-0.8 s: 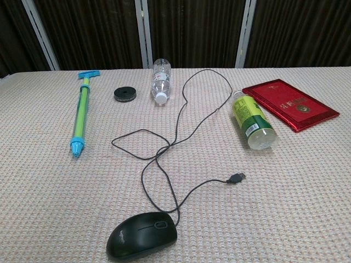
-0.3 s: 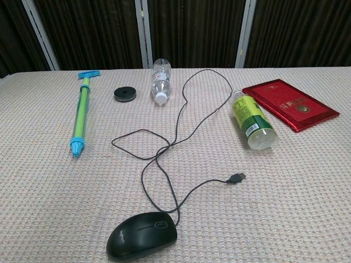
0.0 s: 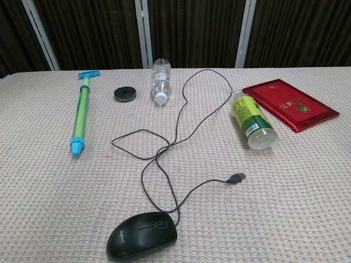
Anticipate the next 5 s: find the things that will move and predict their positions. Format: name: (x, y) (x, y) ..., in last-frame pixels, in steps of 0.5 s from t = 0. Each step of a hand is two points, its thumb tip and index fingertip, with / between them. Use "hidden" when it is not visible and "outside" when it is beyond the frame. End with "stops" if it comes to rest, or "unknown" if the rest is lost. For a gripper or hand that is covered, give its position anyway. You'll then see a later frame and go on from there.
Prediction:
black USB plug of mouse cable: (236, 178) (236, 178) (236, 178) (236, 178) (236, 178) (236, 178) (236, 178) (236, 178) (239, 181) (243, 172) (254, 143)
right robot hand: outside outside (293, 162)/(278, 134) (280, 160)/(266, 133) (261, 170)/(248, 147) (250, 183)/(236, 163) (246, 186)/(230, 164) (243, 188)/(231, 170) (243, 189)/(235, 176) (243, 179)/(239, 167) (252, 151)/(252, 140)

